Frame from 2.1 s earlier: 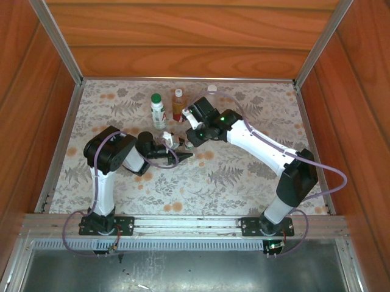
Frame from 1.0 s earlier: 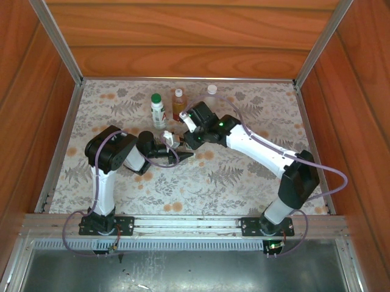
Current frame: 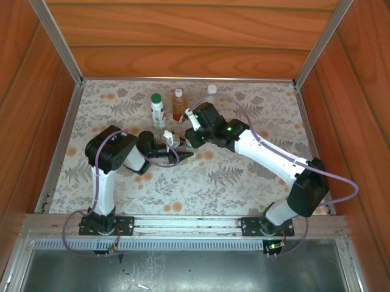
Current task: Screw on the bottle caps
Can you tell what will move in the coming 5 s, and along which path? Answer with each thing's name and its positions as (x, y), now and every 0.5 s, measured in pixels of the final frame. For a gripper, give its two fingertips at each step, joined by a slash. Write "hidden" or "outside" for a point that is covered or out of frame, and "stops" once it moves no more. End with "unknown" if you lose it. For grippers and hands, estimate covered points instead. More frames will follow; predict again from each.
white bottle cap: (190, 139) (190, 138) (190, 138) (190, 139) (190, 140) (191, 141) (193, 150) (193, 153) (193, 151) stops
robot's left gripper: (192, 143)/(194, 154) (192, 144)/(193, 154) (192, 144)/(193, 154) (192, 144)/(193, 154) (192, 145)/(193, 156) (192, 146)/(193, 157) (193, 151)/(194, 163) (194, 151)/(195, 164) (193, 152)/(194, 164) (191, 145)/(194, 156) (193, 147)/(196, 159)
robot's right gripper: (187, 136)/(195, 131) (191, 136)/(197, 133) (192, 139)/(195, 138) (194, 146)/(199, 144) (190, 137)/(194, 136) (195, 151)/(198, 149) (197, 163)/(205, 141) (195, 162)/(197, 145) (193, 158)/(194, 149) (191, 148)/(198, 143) (192, 155)/(202, 141)

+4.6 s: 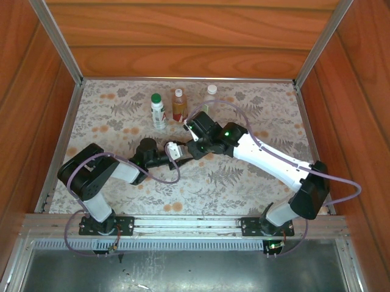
small clear bottle: (190, 151) (190, 152) (189, 152) (187, 152) (186, 155) (186, 158) (186, 159) (186, 159) (187, 158) (188, 155) (192, 155)
white bottle cap: (193, 147) (194, 148) (194, 148) (192, 147) (193, 151) (193, 155) (193, 157) (193, 157) (194, 155) (195, 151) (196, 147)
robot's left gripper: (191, 145)/(194, 157) (193, 147)/(196, 160) (192, 146)/(195, 160) (191, 143)/(195, 159) (192, 146)/(195, 159) (192, 151)/(194, 163) (192, 153)/(194, 165) (193, 154)/(194, 166) (192, 154)/(194, 166) (192, 151)/(194, 163) (196, 149)/(197, 161)
robot's right gripper: (190, 149)/(200, 144) (190, 155)/(200, 141) (189, 154)/(194, 146) (186, 150)/(192, 143) (189, 152)/(195, 144) (196, 167)/(200, 147) (197, 164)/(197, 152) (196, 163)/(196, 153) (193, 161)/(198, 153) (195, 163)/(206, 148) (188, 154)/(196, 144)

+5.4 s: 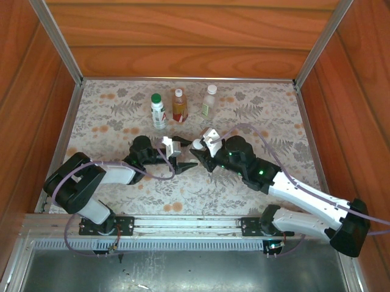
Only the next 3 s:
small clear bottle: (196, 155) (195, 146) (194, 137) stops
white bottle cap: (197, 144) (197, 135) (196, 125) stops
robot's left gripper: (195, 144)/(197, 164) (187, 142)/(197, 162) (176, 149)/(189, 166) (175, 146)/(188, 163) (144, 125)/(164, 138) (112, 129)/(134, 134) (102, 130)/(123, 130)
robot's right gripper: (191, 149)/(198, 142) (214, 130)/(222, 127) (193, 124)/(201, 120) (187, 126)/(202, 118) (212, 121)/(234, 112) (246, 131)/(267, 129) (249, 129)/(269, 130)

